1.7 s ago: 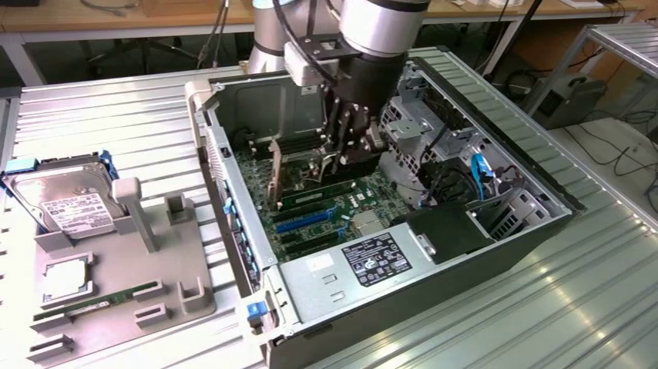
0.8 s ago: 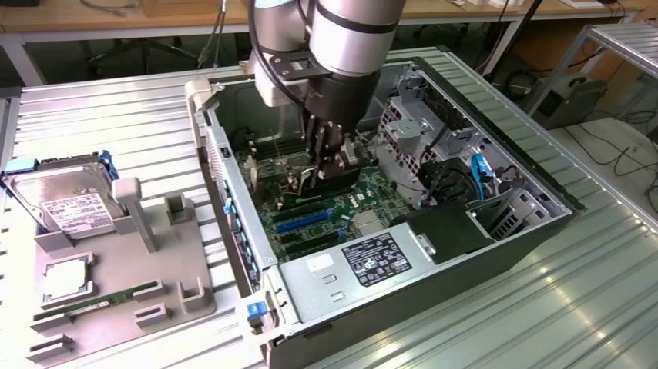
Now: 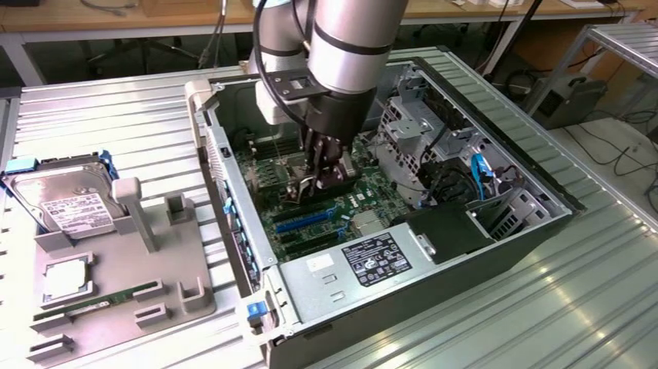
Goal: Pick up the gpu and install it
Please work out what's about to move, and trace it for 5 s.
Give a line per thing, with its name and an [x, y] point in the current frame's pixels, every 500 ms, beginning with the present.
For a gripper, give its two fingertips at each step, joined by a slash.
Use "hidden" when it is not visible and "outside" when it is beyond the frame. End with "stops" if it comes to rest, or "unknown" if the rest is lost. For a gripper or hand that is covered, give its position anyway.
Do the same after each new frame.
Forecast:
graphics card: [304, 193] [303, 196] [303, 200] [302, 204] [301, 206] stops
gripper: [312, 184]/[318, 192] [312, 188]/[317, 196] [311, 192]/[316, 200] [310, 196]/[315, 204] [310, 199]/[314, 208] [309, 200]/[314, 209] [307, 200]/[312, 208] [300, 201]/[305, 210] stops

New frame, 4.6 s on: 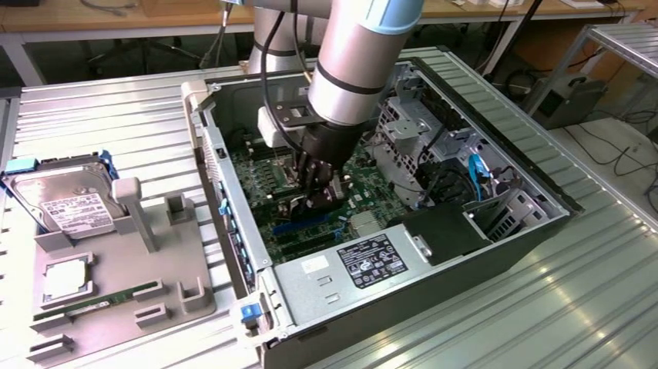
gripper: [301, 202]/[305, 211] [302, 203]/[306, 211] [303, 201]/[307, 210] [303, 203]/[307, 211] [303, 204]/[306, 213] [302, 205]/[306, 214] [301, 200]/[308, 216] [302, 190]/[310, 206] [301, 187]/[308, 203] [299, 193]/[300, 195] [297, 194]/[297, 194]

